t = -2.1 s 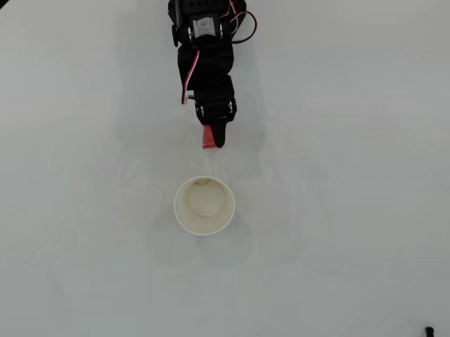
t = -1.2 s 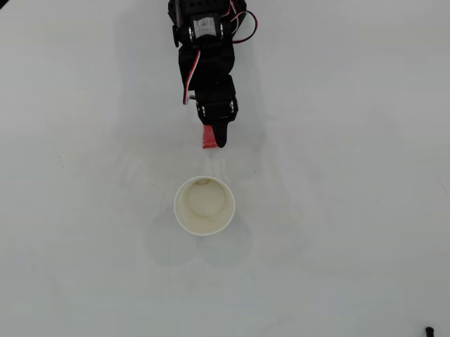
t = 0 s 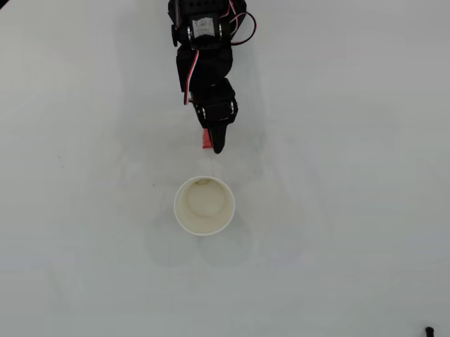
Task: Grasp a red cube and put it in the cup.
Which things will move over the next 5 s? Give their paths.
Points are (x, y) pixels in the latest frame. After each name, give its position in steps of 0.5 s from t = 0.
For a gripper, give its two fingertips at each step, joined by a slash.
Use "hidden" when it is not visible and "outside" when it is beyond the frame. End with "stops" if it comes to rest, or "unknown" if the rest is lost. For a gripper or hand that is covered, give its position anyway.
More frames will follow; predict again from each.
red cube: (214, 133) (214, 133) (214, 133) (214, 133) (214, 133) (214, 133) (214, 133) (214, 133) (214, 133) (210, 135) (204, 139)
gripper: (217, 150)/(217, 150) (213, 166)/(214, 166) (208, 156)/(213, 156) (198, 153)/(253, 152) (188, 139)/(243, 142) (197, 129)/(250, 128) (198, 125)/(249, 124) (193, 144)/(246, 144) (194, 136)/(247, 137) (194, 135)/(246, 139) (194, 139)/(211, 141)

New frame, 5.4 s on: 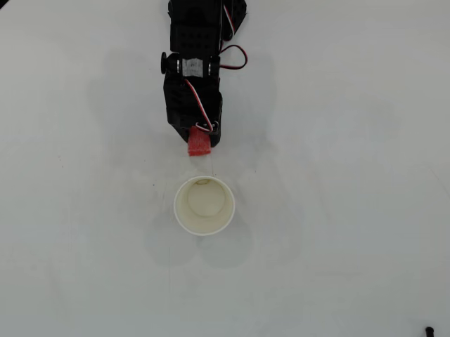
red cube: (199, 141) (197, 157) (195, 173) (198, 181) (195, 204) (199, 209) (204, 210) stops
white paper cup: (205, 206) (205, 212) (205, 219) stops
gripper: (193, 147)/(208, 149) (195, 173)/(211, 177) (191, 183)/(207, 187) (193, 192)/(210, 195) (193, 215)/(210, 218) (191, 226)/(210, 231) (191, 223)/(241, 236) (188, 188)/(197, 191) (210, 154)/(210, 154) (224, 158)/(224, 158) (231, 163)/(231, 163)

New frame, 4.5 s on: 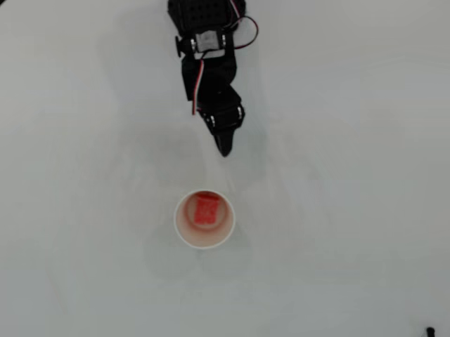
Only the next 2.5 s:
gripper: (224, 158)/(224, 158) (231, 163)/(231, 163) (222, 150)/(222, 150) (217, 147)/(217, 147) (212, 143)/(212, 143) (208, 143)/(208, 143)

